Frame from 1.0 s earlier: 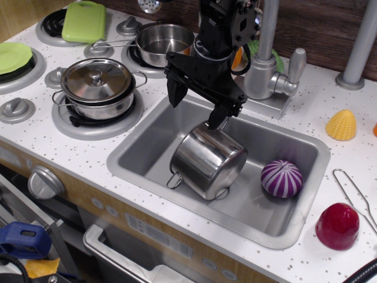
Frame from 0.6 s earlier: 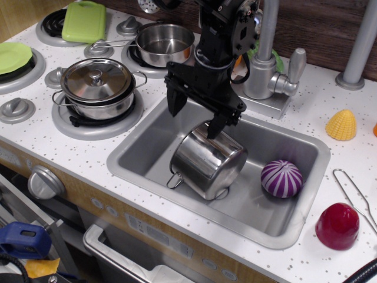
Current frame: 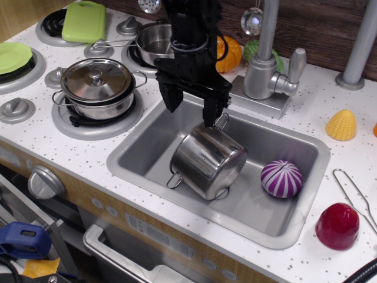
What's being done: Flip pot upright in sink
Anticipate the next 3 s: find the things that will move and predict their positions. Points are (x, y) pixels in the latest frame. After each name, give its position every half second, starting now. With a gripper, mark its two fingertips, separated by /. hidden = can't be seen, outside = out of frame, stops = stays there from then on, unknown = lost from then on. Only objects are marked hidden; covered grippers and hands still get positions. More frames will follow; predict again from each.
tall steel pot: (208, 160) (208, 160) (208, 160) (209, 161) (213, 167) (223, 169) (189, 148)
black gripper: (172, 111)/(209, 126) (170, 122)/(207, 130) (176, 132)/(212, 136) (179, 143)/(216, 144) (192, 154)/(228, 154) (223, 154)/(238, 158) (213, 147)/(220, 151)

